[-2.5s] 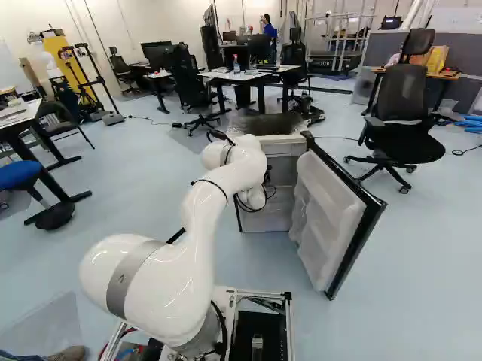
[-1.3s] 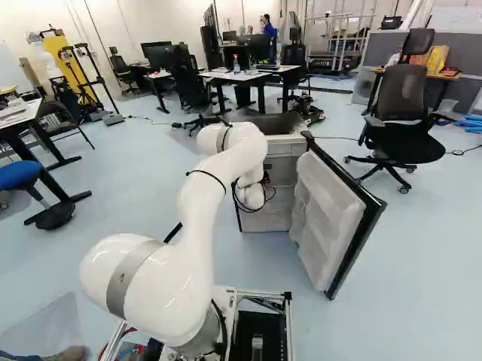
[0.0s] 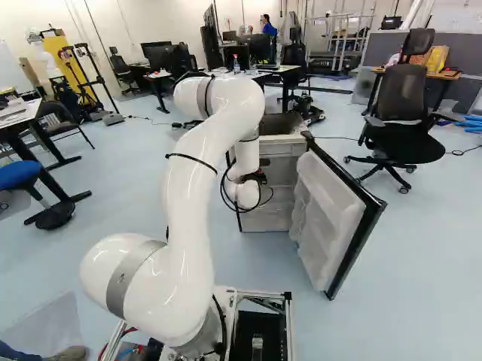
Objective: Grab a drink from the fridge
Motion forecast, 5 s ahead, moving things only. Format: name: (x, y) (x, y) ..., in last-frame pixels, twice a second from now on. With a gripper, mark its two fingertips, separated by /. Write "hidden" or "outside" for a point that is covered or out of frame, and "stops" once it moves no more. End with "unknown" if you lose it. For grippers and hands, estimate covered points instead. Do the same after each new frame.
red soda can: (257, 177) (257, 177) (256, 177) (256, 176) (255, 170) (254, 163) (254, 156) (253, 149) (253, 140) (253, 132) (254, 129)
robot gripper: (251, 178)/(263, 178) (250, 178)/(263, 178) (250, 178)/(262, 178) (249, 177)/(262, 177) (249, 172)/(261, 172) (248, 165)/(261, 165) (247, 158)/(261, 158) (247, 151)/(260, 151) (247, 142)/(260, 142) (247, 135)/(260, 135) (248, 131)/(261, 131)

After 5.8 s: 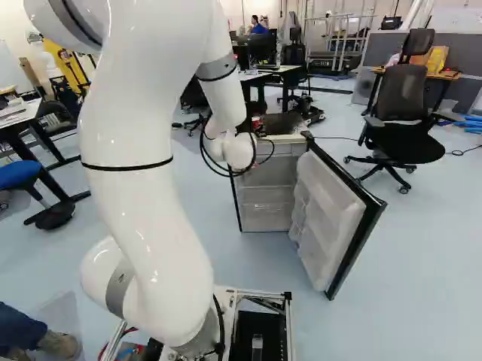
robot gripper: (250, 128)/(262, 128) (251, 127)/(263, 127) (253, 126)/(265, 126) (254, 126)/(266, 126) (248, 126)/(272, 125) (245, 128)/(274, 127) (244, 131)/(275, 130) (249, 133)/(281, 132) (259, 132)/(293, 131) (274, 134)/(307, 135) (290, 136)/(322, 140)

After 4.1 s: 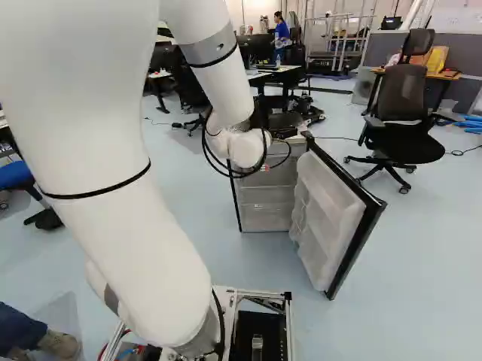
robot gripper: (261, 132)/(295, 131) (277, 134)/(310, 136) (294, 136)/(325, 141) (309, 137)/(340, 147) (323, 139)/(353, 152) (335, 142)/(363, 159) (341, 147)/(368, 167) (346, 151)/(371, 173) (351, 152)/(377, 173) (351, 156)/(378, 177) (348, 163)/(375, 184)

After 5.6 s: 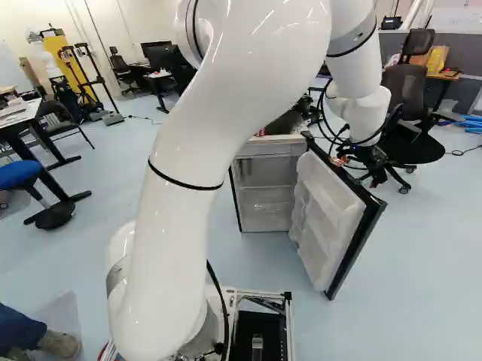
black fridge door with white inner shelves: (333, 217) (330, 217) (327, 218) (323, 219) (317, 219) (306, 219) (295, 218) (286, 216) (282, 214) (278, 211) (275, 208)
robot gripper: (346, 165)/(373, 187) (341, 167)/(369, 188) (337, 169)/(365, 190) (332, 170)/(362, 190) (327, 172)/(357, 191) (320, 173)/(351, 192) (312, 174)/(343, 193) (303, 175)/(334, 194) (294, 176)/(325, 195) (285, 176)/(316, 195) (276, 176)/(307, 194)

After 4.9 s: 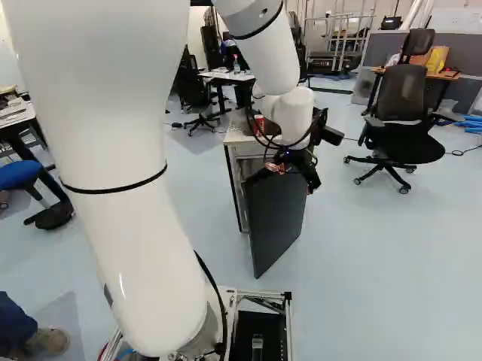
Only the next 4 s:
black fridge door with white inner shelves: (276, 208) (273, 206) (272, 204) (271, 201) (270, 199) (270, 196) (269, 193) (269, 191) (268, 189)
robot gripper: (278, 176)/(309, 194) (269, 176)/(299, 193) (263, 175)/(292, 191) (257, 173)/(286, 189) (251, 172)/(279, 187) (247, 167)/(275, 180) (244, 161)/(271, 172) (242, 156)/(268, 167) (240, 152)/(266, 161)

